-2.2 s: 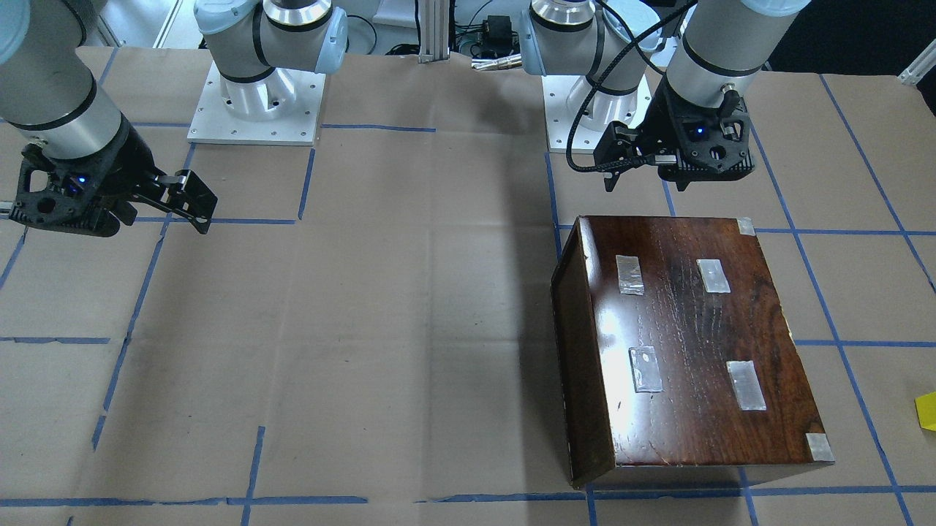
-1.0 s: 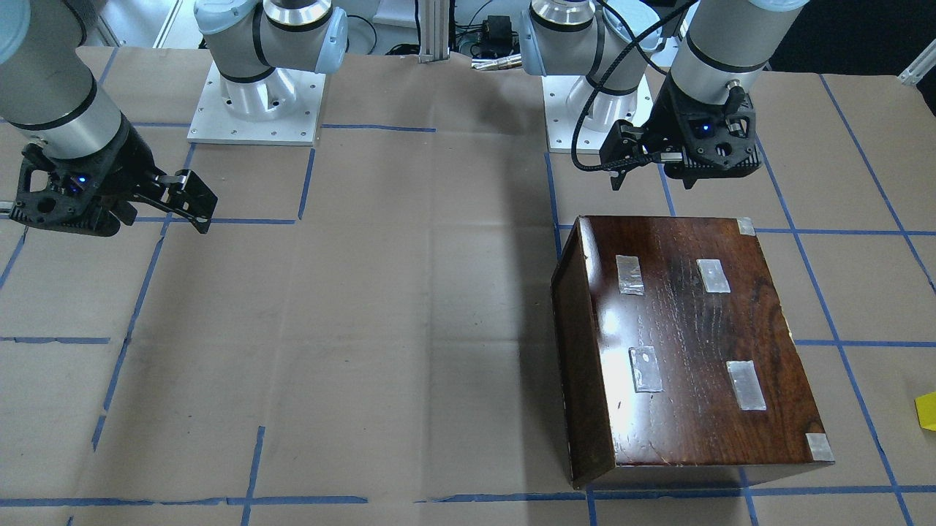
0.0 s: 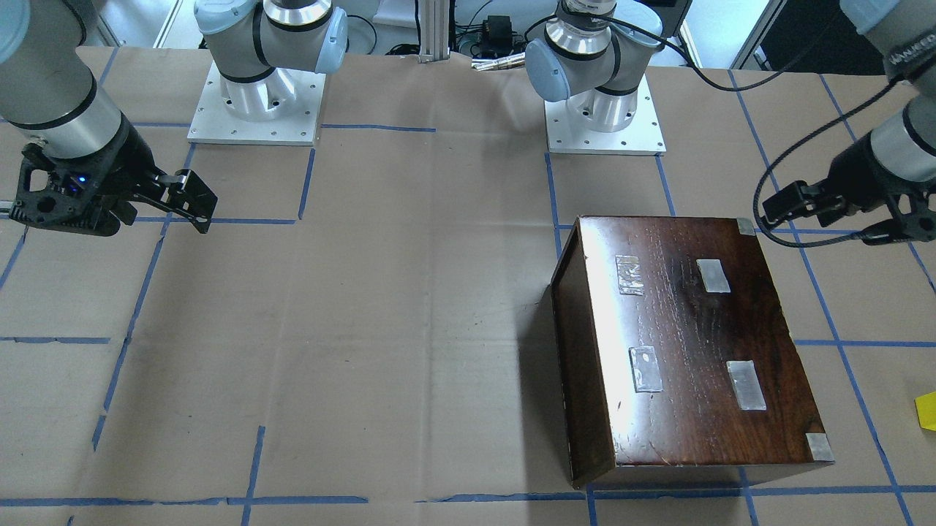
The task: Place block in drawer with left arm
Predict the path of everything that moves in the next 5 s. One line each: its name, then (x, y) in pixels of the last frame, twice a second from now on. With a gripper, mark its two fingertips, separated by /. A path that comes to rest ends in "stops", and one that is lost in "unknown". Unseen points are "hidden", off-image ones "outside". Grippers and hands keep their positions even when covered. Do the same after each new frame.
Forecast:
light wooden drawer: hidden hidden hidden hidden hidden hidden hidden hidden (730, 346) (747, 346) (766, 346)
robot's left gripper: (813, 221)/(758, 225) (845, 283)/(795, 280) (836, 324)/(789, 316) (835, 340)/(789, 330) (830, 344)/(786, 335) (824, 347)/(781, 338) (819, 350)/(777, 341) (820, 351)/(778, 342) (822, 349)/(780, 341) (835, 341)/(793, 335) (858, 330)/(814, 326)

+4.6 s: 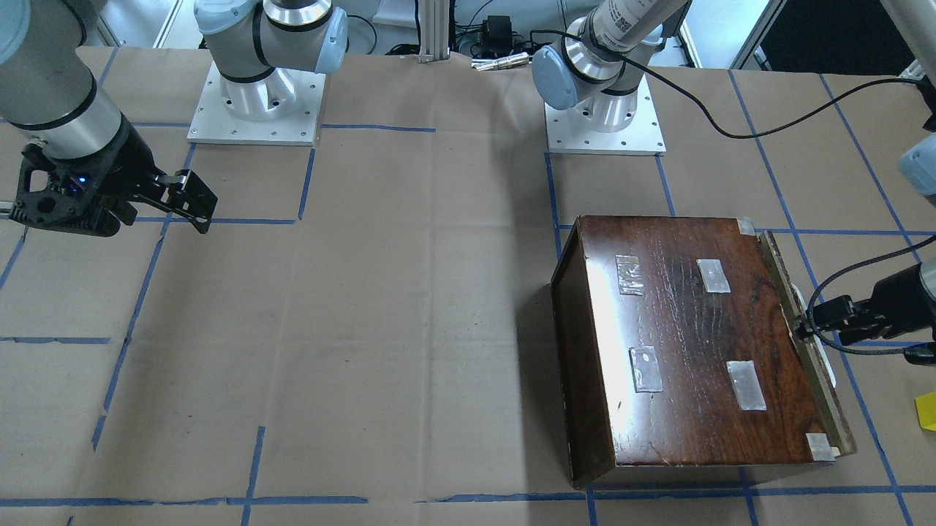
light wooden drawer: (749, 346) (768, 346) (787, 346) (801, 346) (809, 346) (814, 346) (818, 346) stops
robot's left gripper: (838, 340)/(795, 334) (860, 329)/(816, 325) (875, 322)/(832, 319) (887, 318)/(844, 316) (895, 318)/(852, 316) (903, 316)/(859, 314) (919, 313)/(875, 311) outside/(930, 328) outside outside/(933, 386) outside/(922, 405)

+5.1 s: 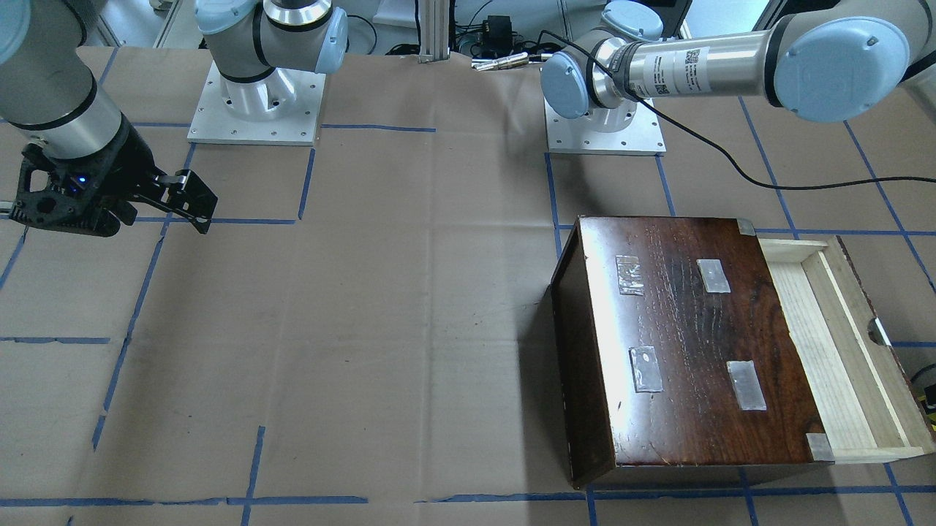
yellow block: (932, 411) (932, 411) (910, 366) (885, 315) (861, 275) (836, 299) (816, 321) (815, 331) stops
robot's left gripper: outside/(920, 409) outside/(923, 419) outside outside (859, 285)/(827, 279) (820, 307)/(789, 302) (819, 333)/(788, 329) (822, 346)/(789, 342) (853, 344)/(795, 338) (877, 300)/(812, 295) (761, 227)/(699, 228)

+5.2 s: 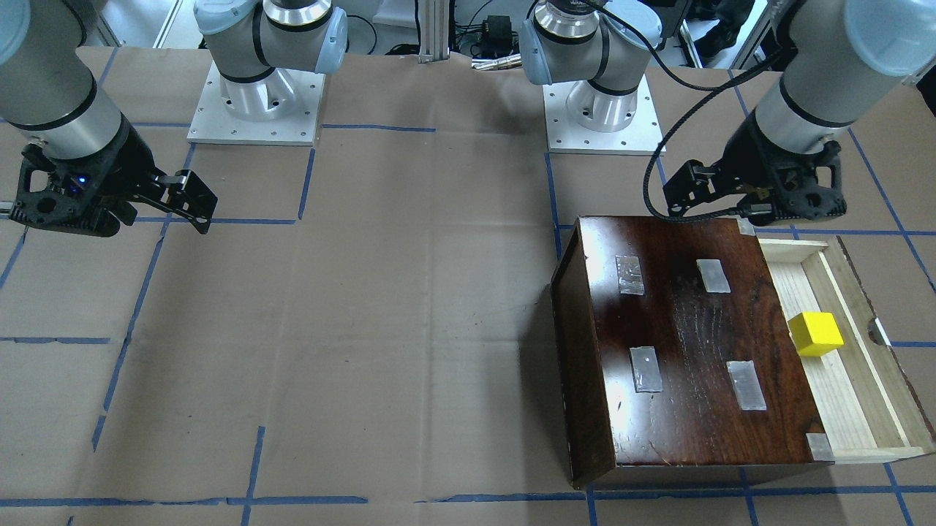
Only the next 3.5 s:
robot's left gripper: (727, 209)/(665, 213) (687, 197)/(624, 204) (687, 193)/(622, 201) (689, 194)/(624, 202) (691, 197)/(626, 206) stops

